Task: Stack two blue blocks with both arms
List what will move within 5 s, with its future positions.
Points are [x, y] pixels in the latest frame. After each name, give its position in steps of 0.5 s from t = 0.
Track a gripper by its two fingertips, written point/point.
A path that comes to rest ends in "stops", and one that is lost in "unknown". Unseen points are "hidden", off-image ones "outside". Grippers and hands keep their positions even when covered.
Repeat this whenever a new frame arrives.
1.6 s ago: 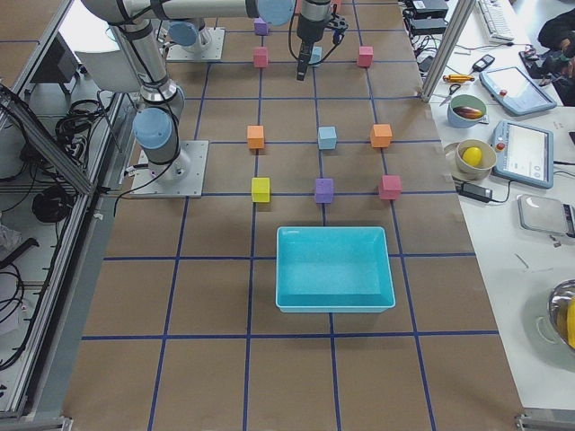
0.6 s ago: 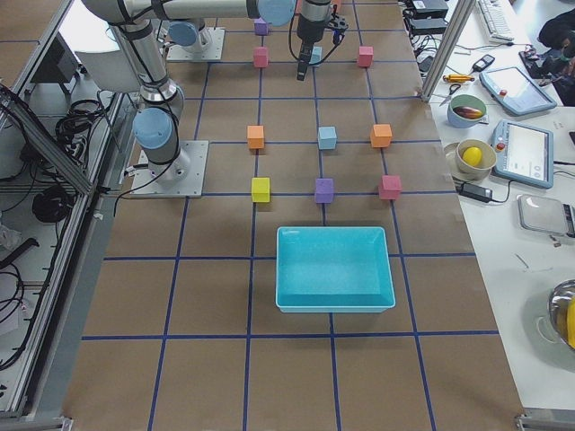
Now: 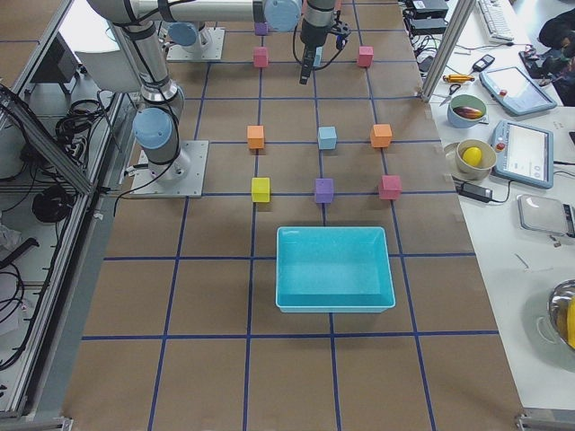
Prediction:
light blue block: [327, 137] [327, 137] [327, 137] [328, 135] [335, 122] [341, 108] [345, 97] [343, 94] stops
left gripper: [303, 84]/[303, 77] [313, 103]/[313, 96] [323, 123]/[322, 116] [332, 138]/[331, 130] [337, 125]/[337, 117] [342, 111]/[342, 104] [345, 100]/[345, 93] [343, 97]/[343, 90] [344, 94]/[344, 87] [347, 91]/[347, 85] [344, 90]/[344, 83]

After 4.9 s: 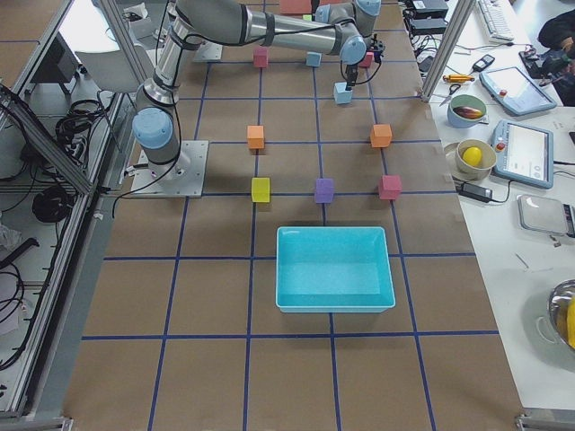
light blue block: [314, 57] hidden hidden hidden hidden [347, 65] [346, 68] [344, 75] [343, 80] stops
left gripper: [349, 90]/[349, 83] [333, 90]/[333, 83] [318, 90]/[318, 83] [308, 88]/[308, 82] [305, 85]/[305, 79] stops
right gripper: outside outside outside outside outside [349, 68]/[348, 61] [348, 72]/[347, 65] [347, 79]/[346, 72] [346, 84]/[345, 77] [347, 88]/[346, 77] outside

